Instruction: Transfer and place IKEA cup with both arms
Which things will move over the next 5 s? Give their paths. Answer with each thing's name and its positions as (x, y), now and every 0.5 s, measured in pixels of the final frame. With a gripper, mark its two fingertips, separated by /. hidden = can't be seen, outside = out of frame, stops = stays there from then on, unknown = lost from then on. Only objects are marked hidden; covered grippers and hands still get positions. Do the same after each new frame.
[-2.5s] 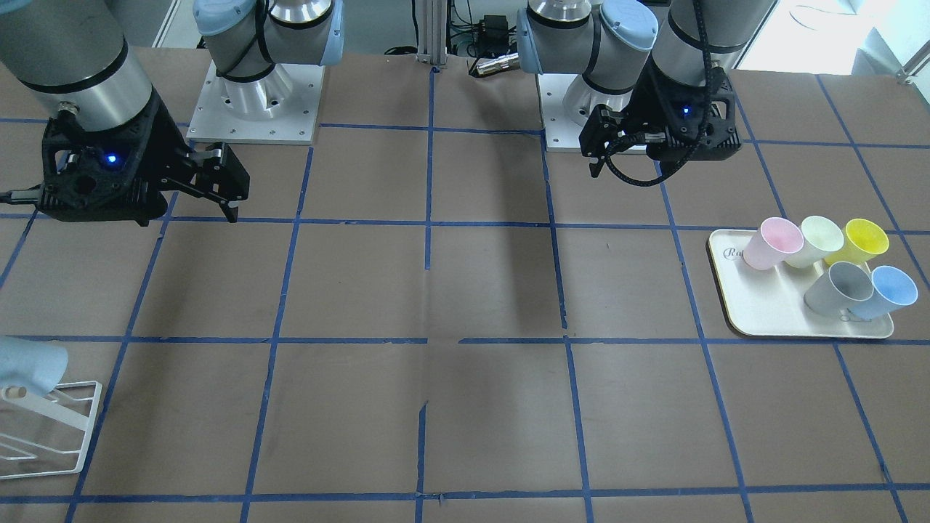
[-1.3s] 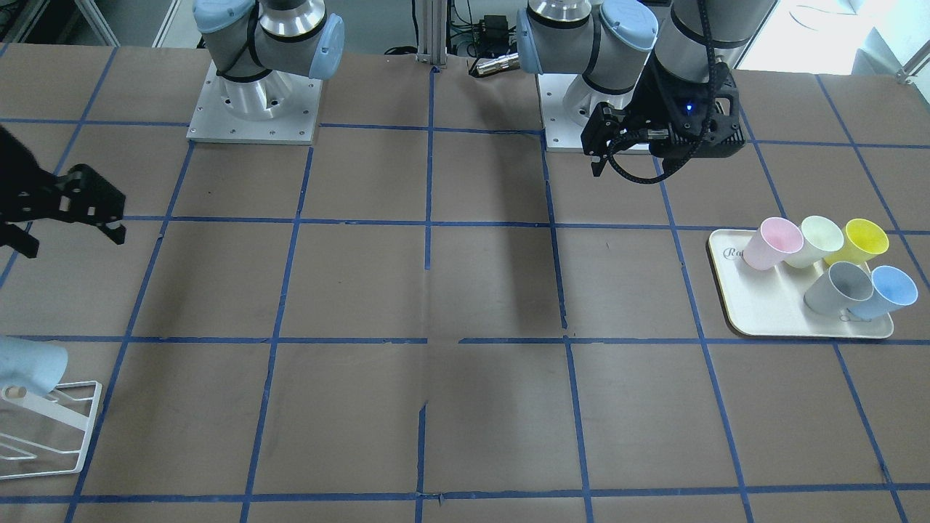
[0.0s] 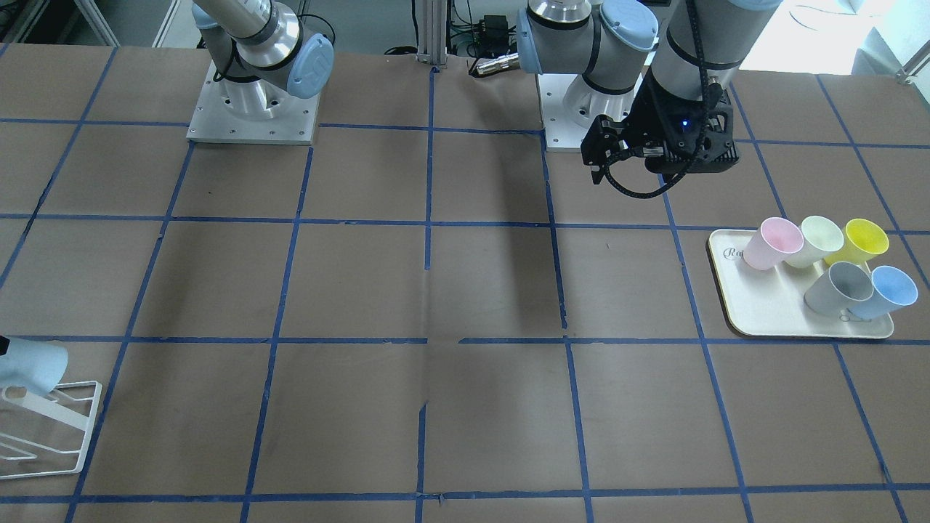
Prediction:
robot's left gripper: (661, 178)/(598, 179) (661, 178)/(598, 179) (661, 178)/(598, 179) (661, 178)/(599, 179) (659, 178)/(596, 179) (653, 176)/(591, 176) (638, 166)/(577, 165) (632, 167)/(571, 164) (627, 174)/(567, 171) (582, 179)/(527, 165) (532, 171)/(498, 138)
robot's right gripper: (6, 344)/outside (18, 339)/outside (25, 335)/outside (23, 339)/outside (23, 346)/outside (28, 346)/outside (24, 345)/outside (25, 352)/outside (20, 354)/outside outside outside

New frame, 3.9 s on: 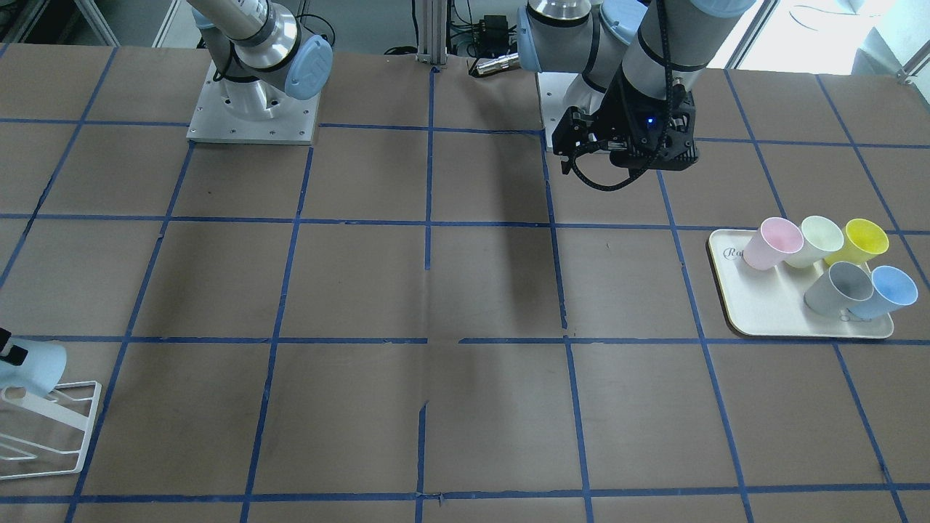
light blue cup: (28, 365) hidden hidden hidden hidden (270, 163) (332, 132) (394, 100) (416, 95) (426, 98) (436, 103)
robot's left gripper: (627, 172)/(567, 169) (594, 178)/(537, 168) (544, 175)/(504, 146) (490, 155)/(477, 113) (468, 148)/(471, 100) (461, 141)/(470, 90) (458, 142)/(471, 90) (454, 134)/(469, 80) (426, 111)/(439, 52) (419, 92)/(432, 33) (413, 81)/(421, 41)
robot's right gripper: (23, 354)/outside outside outside outside (149, 191)/(101, 228) (289, 115)/(262, 172) (363, 71)/(349, 133) (386, 64)/(377, 125) (413, 55)/(407, 115) (414, 76)/(408, 134) (410, 64)/(402, 139)

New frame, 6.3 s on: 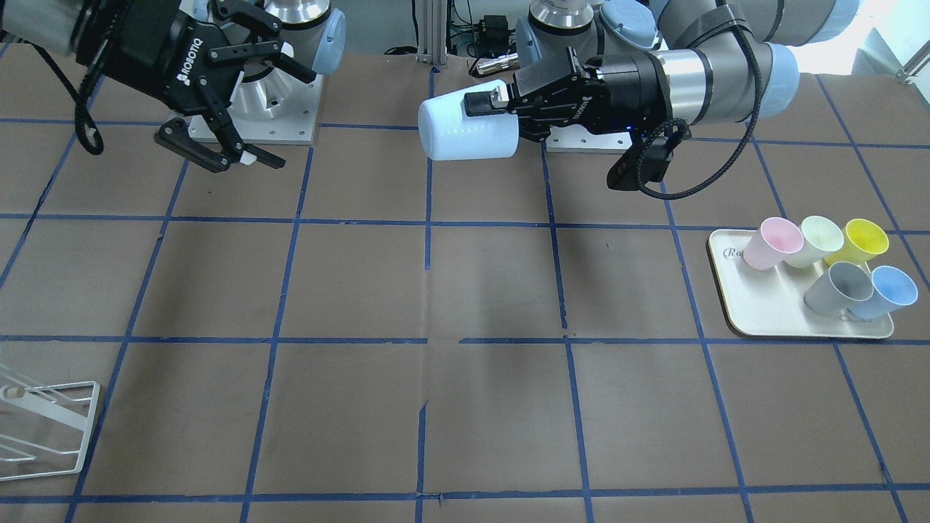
light blue cup: (468, 126) (530, 163) (591, 200) (657, 228) (736, 227) (769, 253) (790, 282) (799, 294) (807, 299) (796, 297) (786, 295)
robot's left gripper: (466, 111)/(467, 110) (513, 178)/(513, 177) (567, 219)/(565, 218) (641, 220)/(639, 220) (721, 215)/(719, 215) (749, 243)/(747, 243) (777, 272)/(775, 272) (781, 291)/(780, 290) (788, 295)/(786, 295) (780, 294)/(778, 294) (789, 287)/(761, 282)
robot's right gripper: (310, 83)/(282, 160) (215, 142)/(167, 209) (200, 204)/(126, 249) (249, 243)/(169, 260) (235, 260)/(151, 261) (225, 256)/(142, 254) stops

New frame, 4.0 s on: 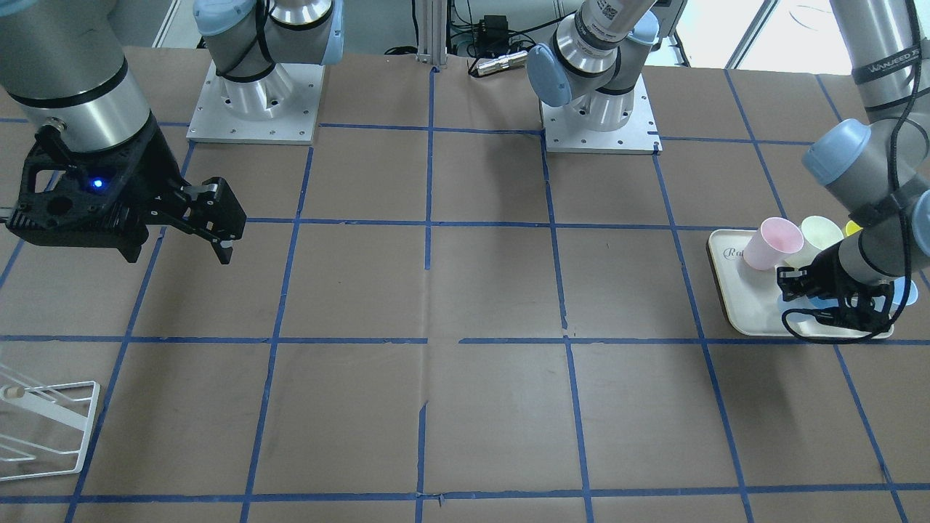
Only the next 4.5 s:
light blue cup: (808, 299) (795, 297) (786, 295) stops
robot's left gripper: (787, 295)/(785, 295) (779, 294)/(778, 294) (789, 286)/(761, 281) (812, 276)/(760, 267) (793, 262)/(733, 258) (706, 205)/(642, 200) (651, 164)/(587, 156) (651, 150)/(587, 143) (652, 154)/(588, 147) (654, 160)/(589, 154)
robot's right gripper: (226, 255)/(143, 253) (223, 255)/(140, 253) (225, 253)/(142, 252) (225, 253)/(142, 251) (221, 254)/(138, 251) (221, 254)/(138, 251) (220, 254)/(137, 251) (230, 236)/(149, 232) (239, 200)/(162, 194) (244, 199)/(167, 194)

